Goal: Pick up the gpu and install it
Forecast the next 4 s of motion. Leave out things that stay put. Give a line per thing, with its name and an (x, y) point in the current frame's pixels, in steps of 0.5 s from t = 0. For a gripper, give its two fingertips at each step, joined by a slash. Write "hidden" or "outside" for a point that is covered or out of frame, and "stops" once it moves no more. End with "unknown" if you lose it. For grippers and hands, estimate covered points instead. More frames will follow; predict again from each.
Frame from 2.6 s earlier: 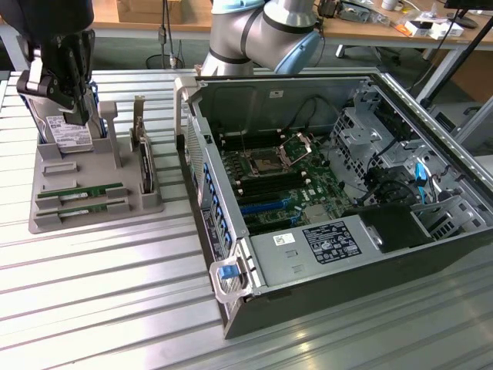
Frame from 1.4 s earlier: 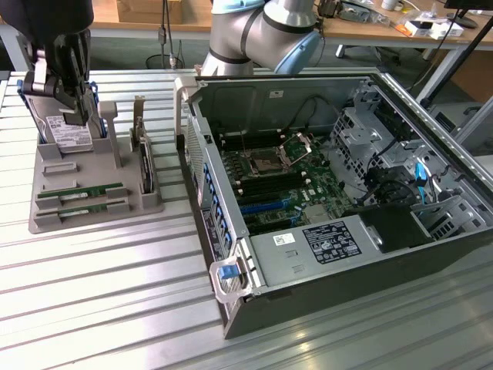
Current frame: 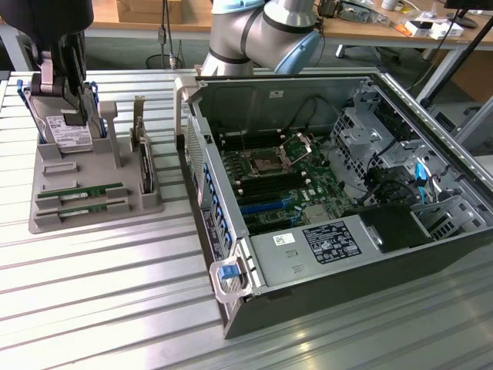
gripper: (78, 120)/(78, 120) (78, 120)/(78, 121) (78, 120)/(78, 121) (78, 115)/(77, 126) (79, 116)/(78, 128) (80, 120)/(79, 131) (81, 122)/(80, 134) stops

